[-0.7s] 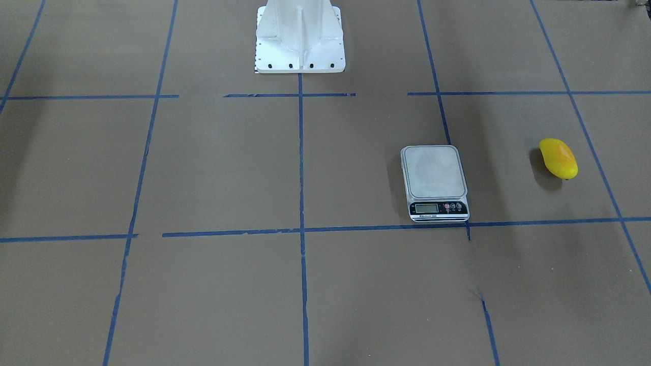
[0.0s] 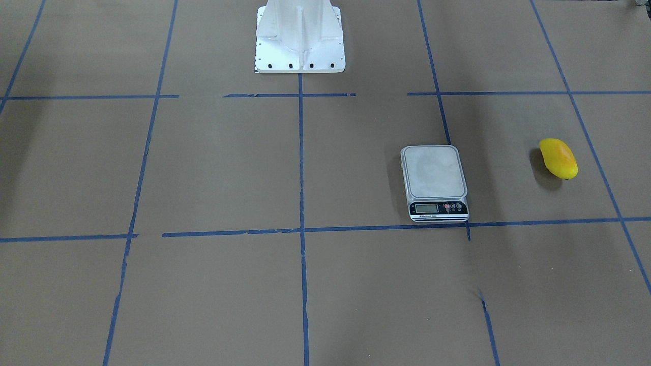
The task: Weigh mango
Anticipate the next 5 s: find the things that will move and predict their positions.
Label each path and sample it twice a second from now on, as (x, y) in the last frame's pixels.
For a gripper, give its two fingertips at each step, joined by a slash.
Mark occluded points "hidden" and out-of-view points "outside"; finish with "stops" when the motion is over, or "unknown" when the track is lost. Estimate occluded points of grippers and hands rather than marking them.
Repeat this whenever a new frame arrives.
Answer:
yellow mango: (558, 159) (558, 159) (558, 159) (558, 159) (557, 155) (556, 151) (548, 149) (519, 157) (474, 165) (455, 170) (449, 173)
robot's left gripper: outside outside/(650, 145) (616, 151)/(585, 152) (586, 152)/(556, 153) (572, 154)/(541, 156) (565, 159)/(543, 160) (558, 145)/(537, 144) (529, 156)/(505, 156) (481, 166)/(458, 166) (458, 171)/(437, 171) (459, 175)/(434, 175)

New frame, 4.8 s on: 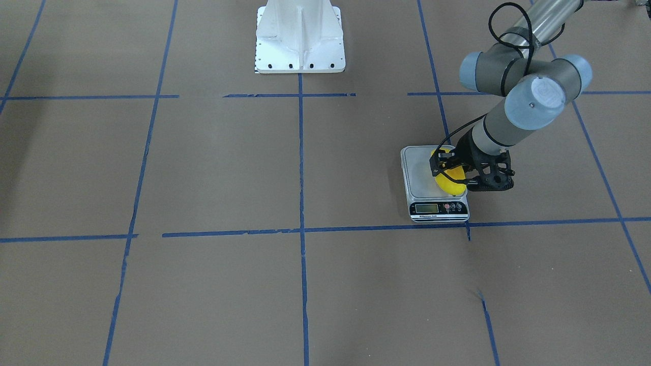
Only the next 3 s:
robot's left gripper: (456, 173)/(435, 173) (465, 174)/(433, 173) (519, 170)/(481, 168) (642, 156)/(601, 154) outside outside outside

